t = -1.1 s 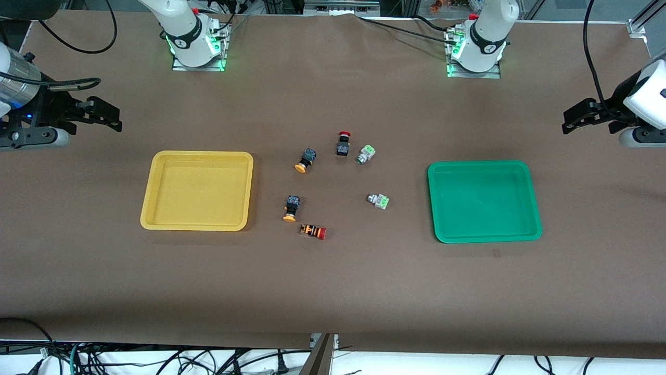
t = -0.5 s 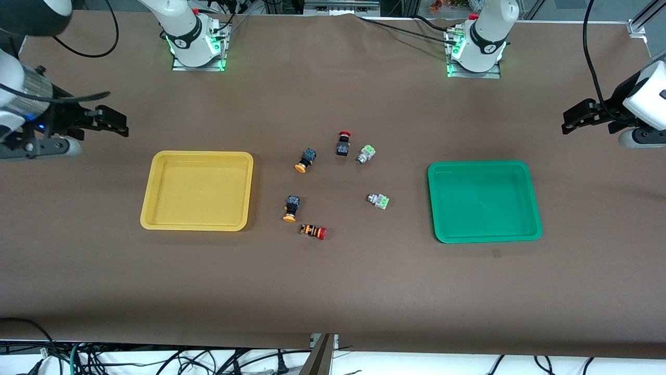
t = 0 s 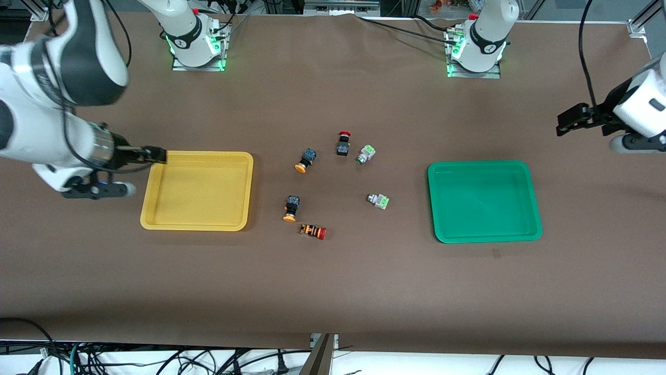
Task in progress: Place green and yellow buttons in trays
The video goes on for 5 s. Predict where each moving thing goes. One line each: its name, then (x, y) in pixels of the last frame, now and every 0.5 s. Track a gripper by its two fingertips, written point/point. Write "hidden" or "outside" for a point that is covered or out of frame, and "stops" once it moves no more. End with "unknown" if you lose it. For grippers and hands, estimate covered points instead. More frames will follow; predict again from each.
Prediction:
yellow button with black body: (305, 160) (305, 160) hidden hidden (305, 160) hidden (175, 191) (168, 187) stops
green button with white body: (378, 201) (378, 201) (378, 201) (378, 201) (378, 201) (386, 199) (433, 197) (469, 200) hidden hidden (467, 206)
robot's left gripper: (559, 132)/(601, 131) (464, 158)/(496, 146) (412, 216)/(426, 189) (387, 220)/(399, 196) (374, 211)/(386, 188) (380, 204)/(385, 194) (429, 205)/(438, 195) (461, 207)/(473, 202) (448, 199)/(475, 190) (419, 162)/(450, 163) (401, 143)/(430, 149)
robot's right gripper: (127, 161)/(163, 160) (242, 162)/(271, 172) (294, 162)/(318, 176) (294, 159)/(316, 172) (303, 158)/(313, 163) (243, 178)/(255, 181) (166, 187)/(179, 188) (167, 190)/(186, 190) (242, 198)/(271, 199) (272, 206)/(298, 209) (283, 210)/(295, 211)

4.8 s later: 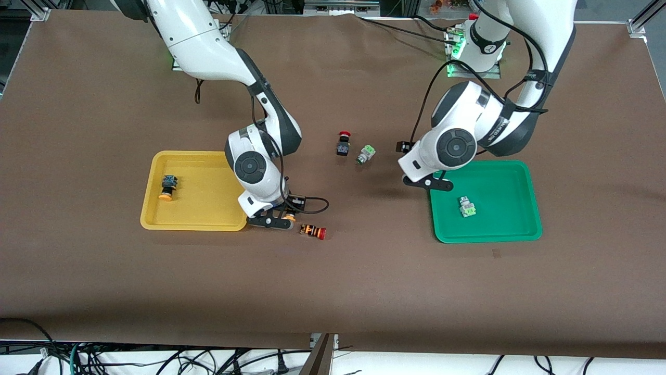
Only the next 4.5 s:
yellow button with black body: (291, 208) (273, 210) (223, 194) (214, 188) stops
green button with white body: (366, 154) hidden hidden hidden hidden hidden (498, 202) stops
robot's left gripper: (406, 150)/(436, 154) (371, 138)/(397, 147) (357, 146)/(380, 157) (364, 155)/(375, 159) (393, 167)/(405, 168) (465, 195)/(478, 196) (491, 201)/(507, 201) (525, 201)/(559, 198) (567, 151)/(611, 145) (557, 137)/(597, 136)
robot's right gripper: (279, 208)/(297, 211) (269, 211)/(281, 212) (208, 196)/(221, 195) (190, 192)/(214, 191) (135, 186)/(169, 183) (85, 147)/(127, 140) (55, 117)/(101, 112) (63, 123)/(107, 118) (60, 126)/(104, 121) (59, 127)/(104, 122)

